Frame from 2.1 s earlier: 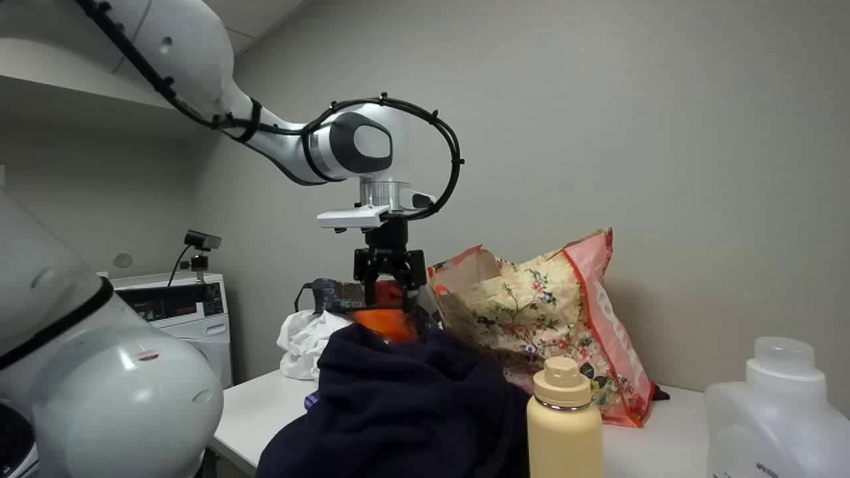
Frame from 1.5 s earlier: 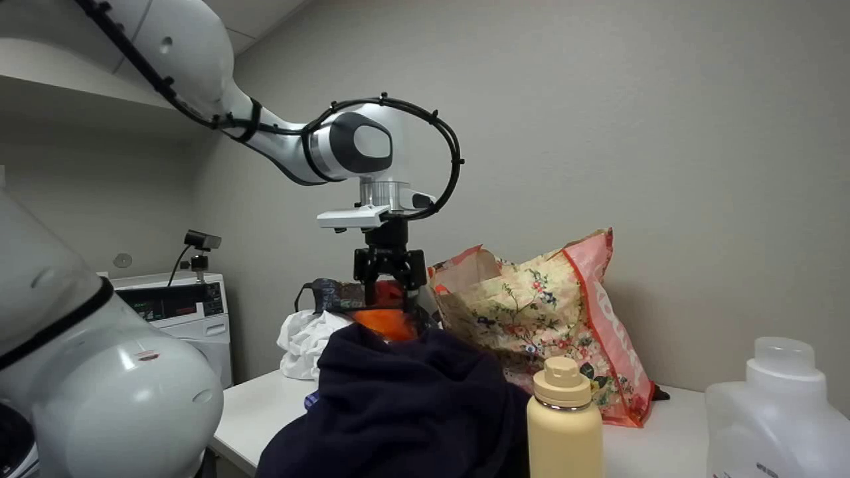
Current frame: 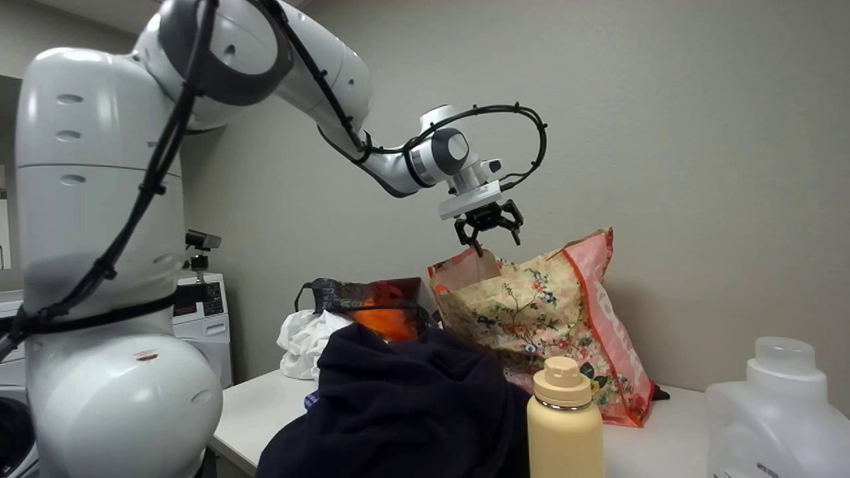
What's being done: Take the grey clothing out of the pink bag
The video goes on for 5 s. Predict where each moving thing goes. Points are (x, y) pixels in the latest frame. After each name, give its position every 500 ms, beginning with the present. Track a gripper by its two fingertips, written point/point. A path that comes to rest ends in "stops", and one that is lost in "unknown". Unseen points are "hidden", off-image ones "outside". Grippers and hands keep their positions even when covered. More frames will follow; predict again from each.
grey clothing: hidden hidden hidden hidden hidden hidden hidden hidden (523, 300) (511, 243) (475, 195)
gripper: (517, 243)/(483, 255) (547, 261)/(515, 274) (563, 298)/(532, 308) (559, 331)/(530, 338) (551, 345)/(537, 349) (552, 345)/(551, 345) (549, 324)/(548, 324) (538, 276)/(537, 276) (522, 223)/(520, 223) (497, 145)/(495, 145) (468, 67)/(467, 68)

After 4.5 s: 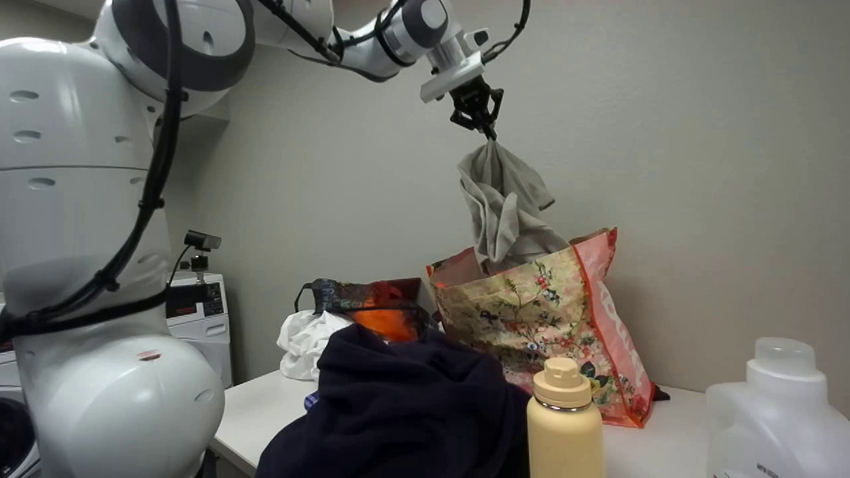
grey clothing: (510, 239) (472, 192) (434, 144) (410, 169) (387, 236) (363, 310) (336, 364) (336, 388) (341, 383) (346, 371) (345, 371)
gripper: (494, 140)/(493, 141) (466, 60)/(464, 61) outside outside/(398, 0) (374, 121)/(373, 121) (359, 227)/(357, 227) (332, 335)/(331, 334) (348, 397)/(347, 396) (386, 380)/(380, 378) (427, 345)/(399, 336) (459, 294)/(424, 288)

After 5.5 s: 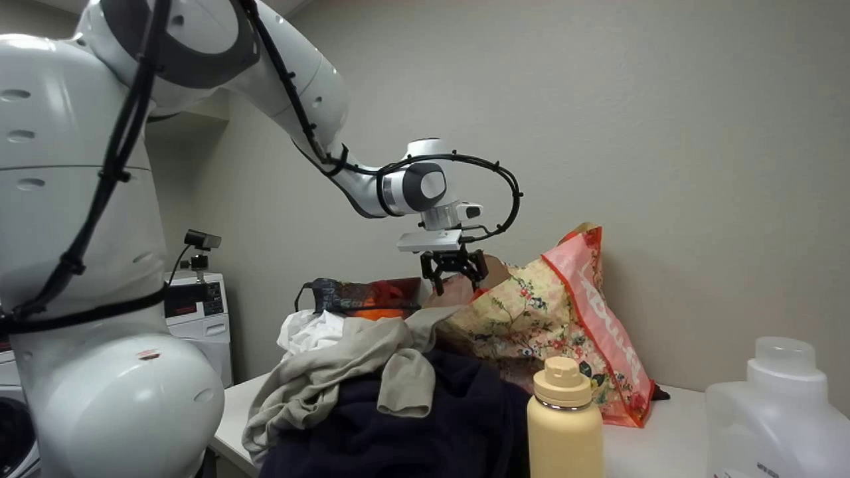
gripper: (477, 295)/(443, 294) (486, 313)/(452, 317) (477, 325)/(461, 327) (469, 328)/(468, 328) (460, 308)/(458, 308) (423, 271)/(421, 270) (399, 261)/(397, 260) (433, 278)/(410, 278) (447, 291)/(412, 299) (449, 315)/(419, 319) (443, 331)/(432, 332)

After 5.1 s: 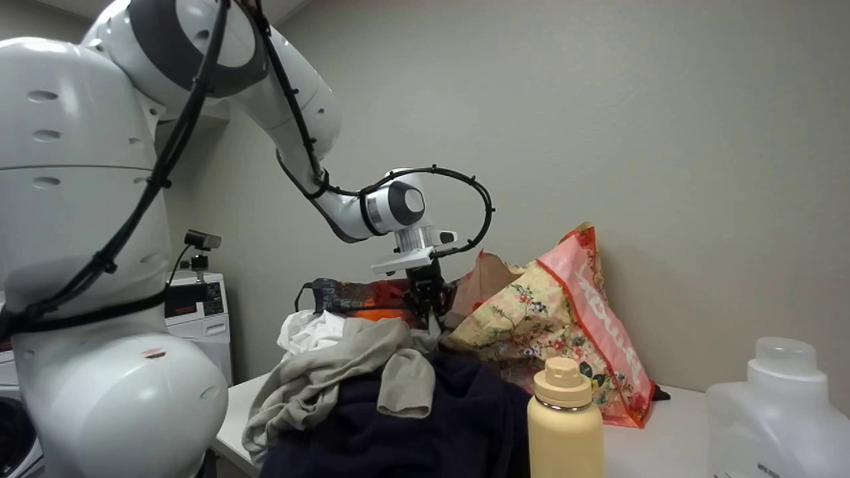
grey clothing: (343, 373) (346, 369) (360, 355) (372, 342) (372, 329) (377, 314) (379, 300) (384, 306) (381, 329) (375, 356) (372, 376)
gripper: (442, 332)/(433, 332) (436, 309)/(432, 308) (439, 268)/(435, 266) (435, 246)/(431, 245) (422, 216)/(418, 215) (400, 180)/(396, 179) (380, 153)/(376, 152) (396, 154)/(392, 153) (417, 232)/(413, 230) (419, 331)/(415, 328) (406, 391)/(401, 388)

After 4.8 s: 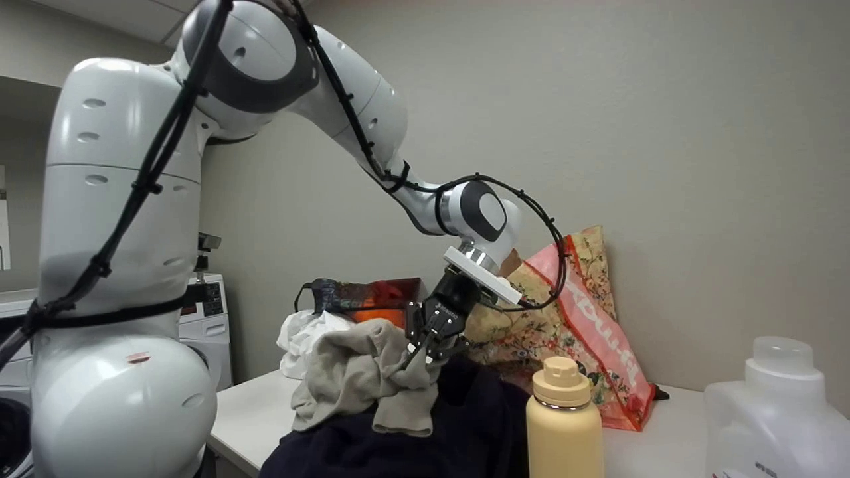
grey clothing: (372, 372) (373, 383) (373, 394) (380, 390) stops
gripper: (412, 374)/(407, 371) (399, 403)/(393, 399) (417, 411)/(393, 398) (449, 351)/(402, 330) (448, 282)/(408, 266) (480, 278)/(443, 272) (503, 286)/(467, 285) (497, 290)/(460, 289) (486, 290)/(448, 288) (480, 325)/(443, 320) (470, 335)/(455, 333)

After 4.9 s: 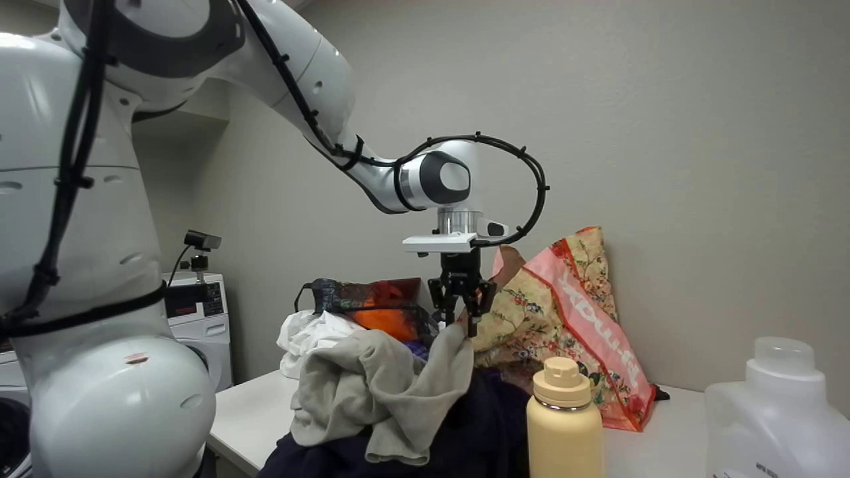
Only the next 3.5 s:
grey clothing: (381, 390) (382, 390) (382, 385) (384, 376) (381, 368) (379, 374) (379, 382) (379, 387)
gripper: (473, 335)/(451, 332) (459, 332)/(457, 332) (461, 303)/(459, 302) (454, 262)/(452, 262) (437, 225)/(435, 225) (401, 252)/(399, 252) (402, 306)/(388, 304) (428, 304)/(390, 299)

